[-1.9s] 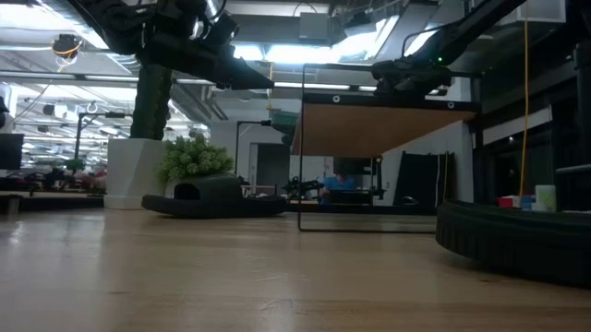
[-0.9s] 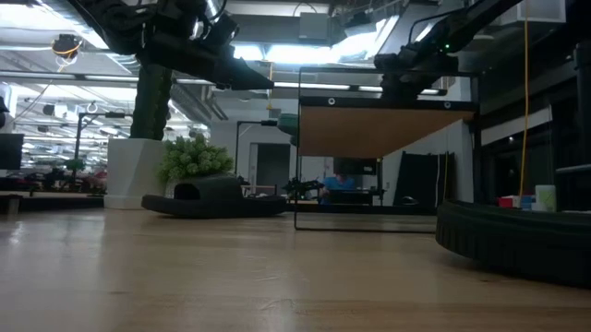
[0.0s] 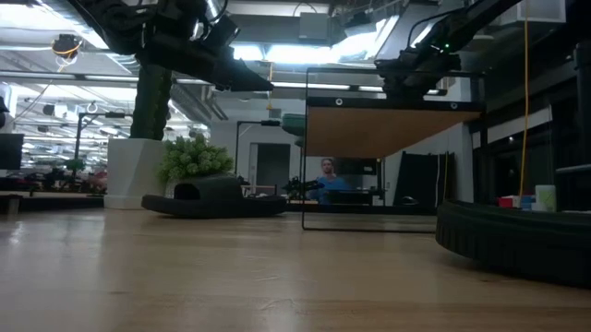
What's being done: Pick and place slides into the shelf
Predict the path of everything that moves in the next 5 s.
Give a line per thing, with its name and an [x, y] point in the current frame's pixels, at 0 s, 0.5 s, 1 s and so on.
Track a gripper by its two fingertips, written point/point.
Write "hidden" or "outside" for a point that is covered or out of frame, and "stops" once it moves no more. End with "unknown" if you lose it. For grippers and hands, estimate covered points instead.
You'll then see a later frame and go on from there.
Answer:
robot's left gripper: [273, 88]/[273, 88] [273, 88]/[273, 88] [274, 87]/[274, 87] [274, 87]/[274, 87] [274, 87]/[274, 87] [277, 76]/[277, 76] [287, 53]/[287, 53] [324, 66]/[324, 66] [352, 60]/[352, 60] [358, 72]/[358, 72] [373, 92]/[373, 92]
robot's right gripper: [379, 122]/[381, 124] [378, 120]/[383, 127] [382, 120]/[388, 128] [383, 105]/[388, 114] [378, 77]/[381, 82] [392, 62]/[392, 65] [415, 68]/[415, 69] [412, 69]/[413, 70] [409, 78]/[409, 79] [409, 77]/[409, 79] [411, 86]/[411, 86]

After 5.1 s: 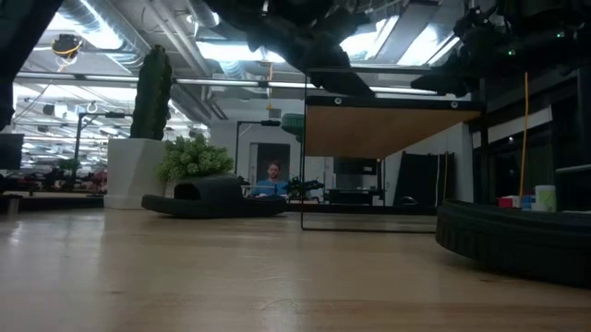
robot's left gripper: [372, 96]/[372, 96] [370, 115]/[370, 115] [363, 120]/[363, 120] [361, 131]/[361, 131] [370, 125]/[370, 125] [377, 60]/[377, 60] [348, 37]/[348, 37] [310, 50]/[310, 50] [297, 63]/[297, 63] [294, 59]/[294, 59] [295, 56]/[295, 56]
robot's right gripper: [411, 87]/[411, 87] [411, 88]/[411, 88] [411, 88]/[411, 88] [411, 88]/[411, 88] [412, 90]/[412, 90] [412, 92]/[412, 92] [414, 94]/[414, 94] [415, 87]/[415, 87] [417, 80]/[417, 80] [424, 70]/[424, 70] [443, 44]/[443, 44]

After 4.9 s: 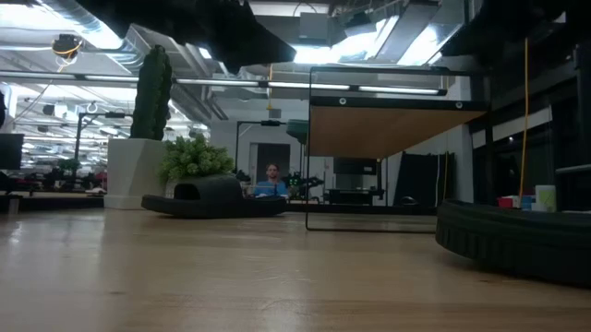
black slide sandal: [571, 236] [571, 236] [571, 236] [571, 236] [571, 236] [571, 236] [571, 236] [566, 236] [537, 226] [521, 225] [519, 225]
robot's left gripper: [295, 57]/[295, 57] [295, 50]/[295, 50] [292, 38]/[292, 38] [288, 26]/[288, 26] [285, 20]/[285, 20] [285, 20]/[285, 20] [285, 20]/[285, 20] [285, 20]/[285, 20] [285, 20]/[285, 20] [285, 20]/[285, 20] [280, 9]/[280, 9]
robot's right gripper: [443, 53]/[443, 53] [458, 11]/[457, 11] outside outside outside outside outside outside outside outside outside/[579, 83]

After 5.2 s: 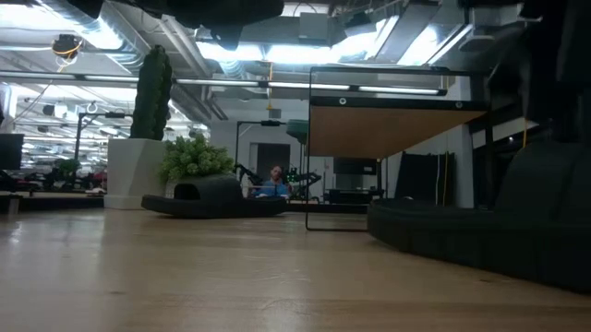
black slide sandal: [519, 225] [519, 225] [519, 225] [519, 225] [522, 225] [531, 224] [535, 222] [520, 214] [418, 137] [308, 50] [289, 11]
robot's left gripper: [280, 9]/[280, 9] [279, 8]/[279, 8] [279, 8]/[279, 8] [279, 8]/[279, 8] [279, 8]/[279, 8] [279, 8]/[279, 8] [279, 8]/[279, 8] outside outside outside outside
robot's right gripper: [575, 83]/[539, 121] outside/[589, 138] outside/[555, 146] [575, 106]/[539, 135] [589, 103]/[529, 149] outside outside [540, 98]/[537, 102] [487, 21]/[485, 26] outside outside

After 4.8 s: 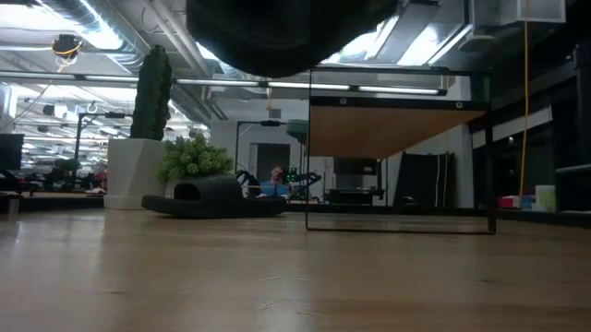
black slide sandal: [291, 14] [287, 6] [281, 1] [277, 0] hidden [277, 0] hidden hidden hidden [286, 0] [287, 0]

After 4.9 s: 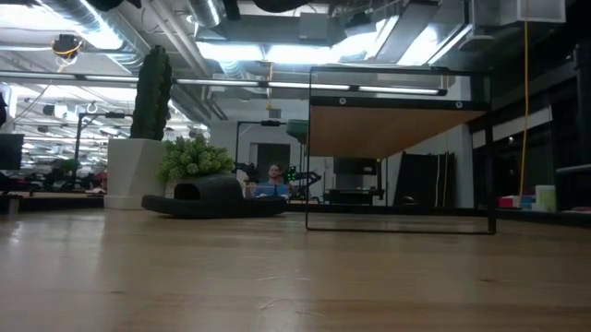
black slide sandal: [286, 0] [289, 0] [295, 0] [302, 4] [309, 10] [319, 17] [327, 31] [335, 54] [344, 76] [350, 91] [351, 94]
robot's left gripper: outside outside outside outside outside outside [304, 15]/[304, 15] [316, 51]/[316, 51] [327, 66]/[327, 66] [325, 71]/[326, 66] [323, 78]/[325, 67]
robot's right gripper: outside outside outside outside outside [400, 21]/[400, 21] [424, 36]/[424, 36] [429, 48]/[429, 48] stops

